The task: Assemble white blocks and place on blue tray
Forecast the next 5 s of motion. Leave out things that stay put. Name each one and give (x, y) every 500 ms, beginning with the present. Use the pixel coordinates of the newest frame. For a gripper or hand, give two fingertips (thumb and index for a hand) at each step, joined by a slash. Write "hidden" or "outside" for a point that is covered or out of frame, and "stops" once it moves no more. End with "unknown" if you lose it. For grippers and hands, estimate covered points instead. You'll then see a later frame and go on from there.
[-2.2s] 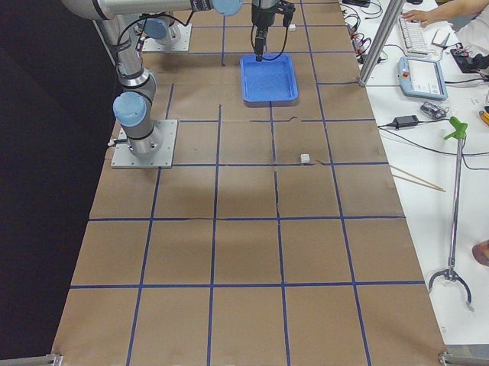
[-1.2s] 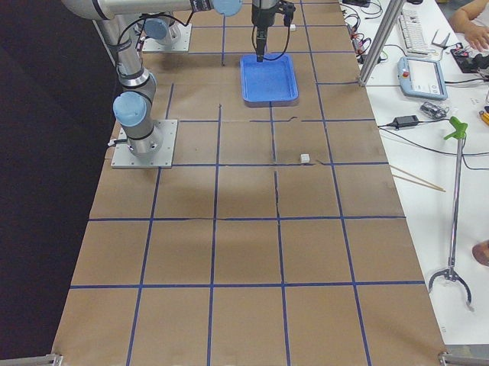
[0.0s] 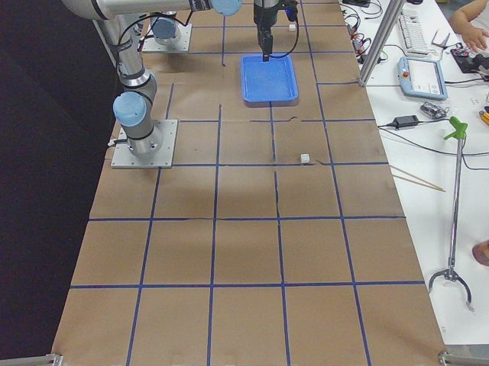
white block: (293, 27) hidden hidden hidden hidden hidden (287, 33) (279, 47) (273, 60) (273, 70) (273, 76)
robot's left gripper: outside/(287, 3) (291, 7)/(294, 15) (292, 17)/(295, 26) (291, 23)/(293, 29) (290, 26)/(291, 30) (289, 25)/(289, 28) (287, 31)/(283, 34) (280, 44)/(274, 46) (276, 60)/(269, 61) (277, 71)/(270, 71) (277, 73)/(266, 74)
robot's right gripper: (262, 46)/(266, 61) (258, 52)/(273, 65) (263, 76)/(286, 84) (281, 102)/(306, 104) (303, 118)/(328, 116) (308, 133)/(332, 130) (307, 147)/(329, 144) (299, 154)/(320, 153) (295, 156)/(316, 154) (294, 158)/(314, 156) (293, 158)/(312, 156)

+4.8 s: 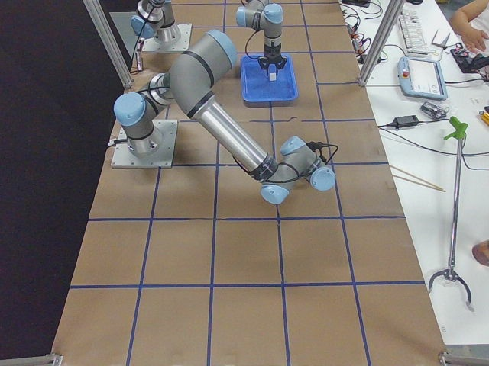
human hand: (468, 46)/(476, 53) (468, 46)/(476, 53) (468, 46)/(476, 53) (467, 44)/(473, 50) (464, 40)/(466, 41) (460, 36)/(458, 33) (457, 36)/(451, 32) (455, 34)/(450, 31) (455, 34)/(450, 31) (455, 34)/(450, 31) outside
robot's left gripper: (275, 73)/(268, 73) (281, 71)/(264, 71) (286, 54)/(268, 57) (278, 26)/(261, 30) (271, 3)/(257, 10) outside outside outside stops
robot's right gripper: (293, 158)/(313, 156) (296, 157)/(308, 156) (299, 156)/(307, 156) (302, 147)/(310, 146) (296, 124)/(305, 123) (285, 106)/(293, 105) (283, 94)/(291, 93) (279, 82)/(287, 82) (275, 74)/(282, 74) (275, 76)/(281, 76) (274, 78)/(281, 78)

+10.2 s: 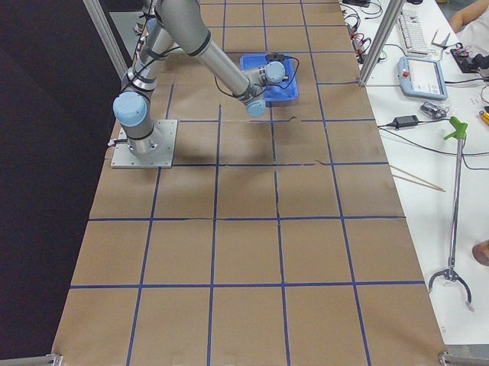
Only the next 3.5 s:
robot's right gripper: (269, 79)/(278, 79) (267, 76)/(283, 77) (268, 73)/(285, 75) (269, 69)/(287, 75) (275, 59)/(291, 70) (272, 50)/(281, 66) (263, 38)/(264, 53) (259, 35)/(260, 49)

